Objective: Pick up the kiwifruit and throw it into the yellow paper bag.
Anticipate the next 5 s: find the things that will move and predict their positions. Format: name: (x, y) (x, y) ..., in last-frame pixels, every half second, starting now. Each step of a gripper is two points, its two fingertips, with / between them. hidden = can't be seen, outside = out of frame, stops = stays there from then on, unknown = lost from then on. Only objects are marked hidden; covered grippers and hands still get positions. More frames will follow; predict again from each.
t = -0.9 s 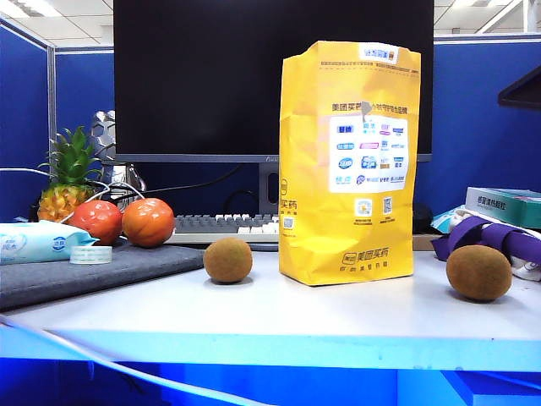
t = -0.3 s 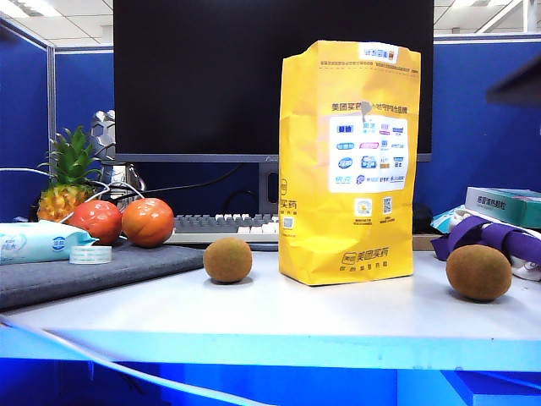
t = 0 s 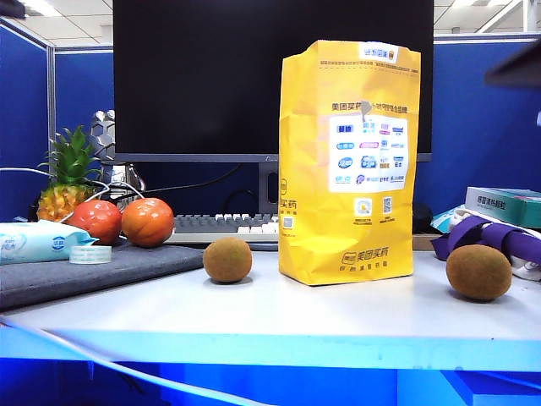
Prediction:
brown kiwifruit: (479, 273) (479, 273) (479, 273) (479, 273) (479, 264) hidden hidden (352, 44) hidden hidden hidden
robot's left gripper: outside/(21, 32) (68, 63)/(122, 45) (191, 56)/(230, 7) (212, 48)/outside (221, 53)/outside (178, 10)/outside outside outside outside outside outside
robot's right gripper: (498, 81)/outside (506, 8)/outside (473, 159)/(539, 168) (466, 261)/(532, 263) (475, 272)/(512, 272) (463, 129)/(492, 126) outside (346, 22)/(385, 50) outside outside (503, 56)/outside

